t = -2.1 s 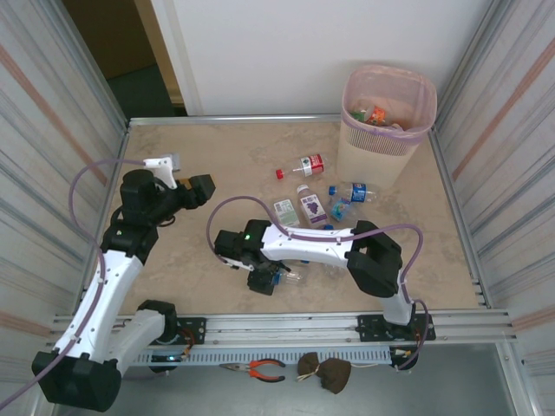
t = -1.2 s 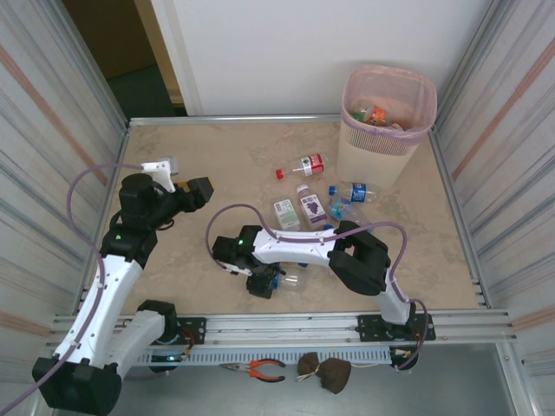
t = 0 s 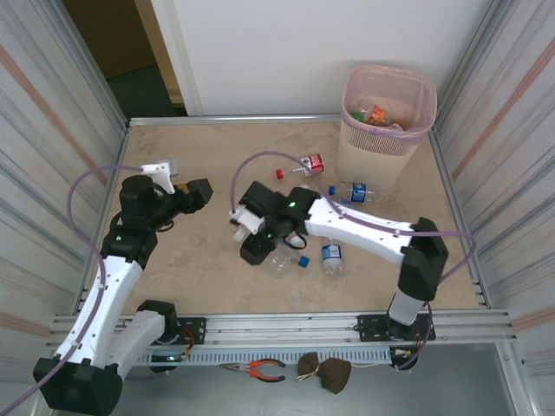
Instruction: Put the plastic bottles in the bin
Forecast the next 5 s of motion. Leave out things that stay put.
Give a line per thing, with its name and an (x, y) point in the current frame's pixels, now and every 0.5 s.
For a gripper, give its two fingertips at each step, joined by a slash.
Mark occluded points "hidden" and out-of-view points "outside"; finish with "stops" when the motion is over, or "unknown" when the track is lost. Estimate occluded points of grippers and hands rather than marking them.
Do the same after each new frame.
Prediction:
clear bottle with white cap: (263, 246) (294, 197) (335, 151) (383, 106) (401, 97) (398, 111) (396, 122) hidden (401, 131) (401, 131) hidden
robot's right gripper: (248, 256)/(260, 240) (278, 190)/(294, 188) (336, 134)/(354, 136) (389, 86)/(408, 90) (401, 81)/(421, 84) (396, 117)/(414, 119) (389, 132)/(407, 134) (385, 131)/(410, 135) (397, 101)/(427, 104) (381, 100)/(411, 98) (352, 145)/(379, 140)

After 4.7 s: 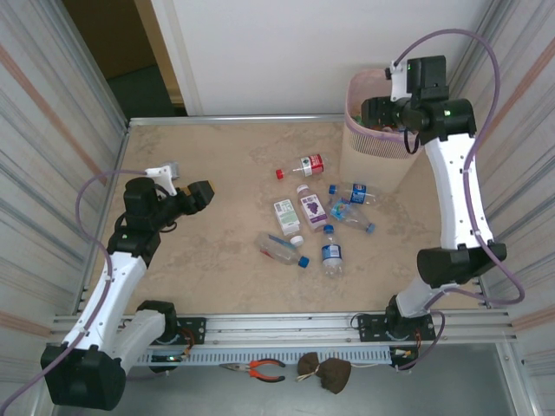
water bottle with blue label and cap: (331, 252) (331, 252) (331, 252) (331, 252) (331, 252) (332, 253) (336, 234) (343, 206) (374, 152) (393, 105) (395, 98)
robot's right gripper: (369, 112)/(399, 108) (342, 166)/(368, 162) (323, 218)/(349, 218) (317, 238)/(342, 238) (319, 243)/(340, 243) (321, 244)/(338, 244) (322, 236)/(339, 235) (332, 195)/(349, 195) (366, 135)/(384, 132) (379, 92)/(397, 81) (384, 88)/(397, 74)

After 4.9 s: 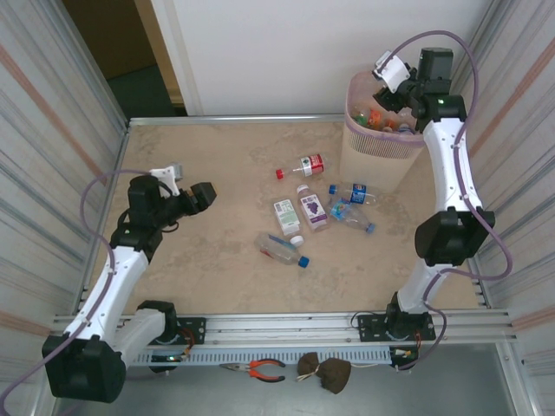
water bottle with blue label and cap: (395, 97) (395, 102) (394, 107) stops
blue-capped bottle with light blue label: (282, 250) (282, 250) (282, 250) (282, 250) (282, 250) (282, 250) (282, 250) (282, 250) (282, 250) (280, 242) (277, 227)
robot's left gripper: (199, 192)/(215, 188) (201, 190)/(217, 185) (200, 189)/(215, 185) (200, 191)/(215, 186) (202, 188)/(216, 184) (225, 206)/(242, 202) (239, 229)/(258, 218) (248, 250)/(266, 233) (262, 254)/(277, 237) (263, 251)/(274, 239) (257, 224)/(269, 214)
robot's right gripper: (380, 90)/(394, 76) (385, 90)/(395, 75) (382, 111)/(392, 96) (379, 119)/(394, 96) (380, 104)/(400, 77) (375, 115)/(405, 95) (375, 126)/(409, 109) (371, 126)/(405, 108) (363, 135)/(397, 112) (358, 143)/(391, 118) (346, 158)/(375, 135)

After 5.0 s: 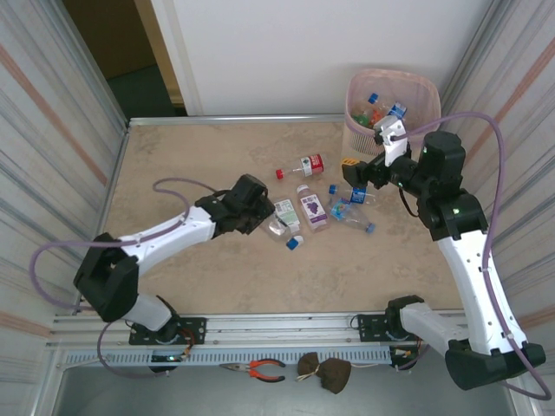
blue-capped bottle with light blue label: (277, 226) (280, 197) (286, 187) (291, 188) (295, 187) (306, 171) (340, 130) (373, 90) (372, 88) (360, 100) (361, 110)
robot's left gripper: (257, 220)/(269, 210) (266, 176)/(277, 175) (282, 161)/(286, 176) (293, 167)/(294, 189) (295, 167)/(295, 190) (286, 156)/(292, 187) (280, 158)/(287, 190) (277, 160)/(285, 190) (274, 162)/(283, 191) (270, 166)/(280, 194) (266, 168)/(276, 197)
robot's right gripper: (344, 159)/(373, 137) (320, 173)/(336, 148) (300, 197)/(304, 167) (296, 207)/(295, 181) (297, 205)/(296, 189) (308, 184)/(311, 170) (359, 104)/(369, 101) (389, 72)/(397, 78) (371, 87)/(377, 94) (356, 105)/(364, 112) (357, 114)/(368, 121)

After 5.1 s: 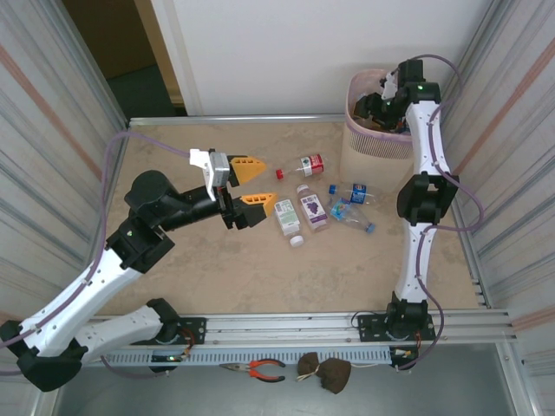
robot's left gripper: (266, 168)/(276, 197) (264, 169)/(275, 197) (264, 169)/(275, 197) (268, 168)/(280, 194) (269, 167)/(282, 193) (268, 166)/(280, 190) (261, 165)/(274, 189) (260, 171)/(276, 192) (274, 173)/(289, 189) (272, 180)/(281, 197) (270, 167)/(275, 188)
robot's right gripper: (356, 115)/(370, 122) (356, 117)/(376, 126) (367, 95)/(390, 104) (374, 106)/(392, 111) (381, 100)/(384, 101) (365, 105)/(367, 106) (365, 102)/(368, 104) (378, 95)/(383, 97) (386, 136)/(393, 138) (400, 150)/(408, 152) (399, 156)/(407, 158)

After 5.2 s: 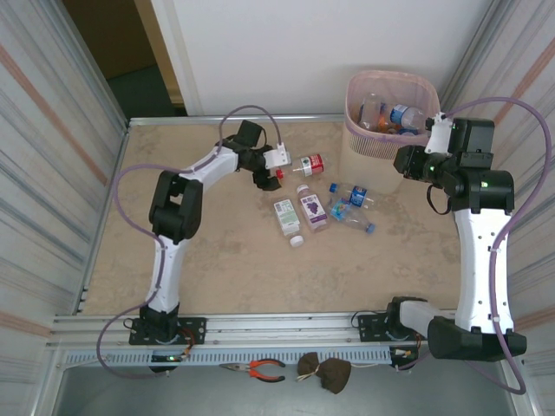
bottle with red label and cap: (304, 166) (304, 166) (307, 170) (305, 171) (300, 173) (294, 174) (294, 172) (296, 174) (293, 154) (302, 125) (316, 117)
robot's left gripper: (277, 163)/(280, 184) (281, 164)/(284, 182) (285, 170)/(286, 179) (284, 172)/(285, 179) (274, 177)/(275, 186) (269, 182)/(271, 193) (271, 179)/(273, 190) (274, 183)/(275, 190) (269, 169)/(273, 176) (285, 151)/(289, 158) (311, 157)/(312, 168)
robot's right gripper: (399, 157)/(407, 158) (399, 156)/(408, 158) (398, 158)/(407, 159) (400, 157)/(409, 159) (396, 156)/(404, 157) (393, 155)/(401, 157) (393, 155)/(401, 157) (395, 155)/(403, 157) (382, 154)/(400, 157) (362, 141)/(380, 137) (335, 145)/(350, 120)

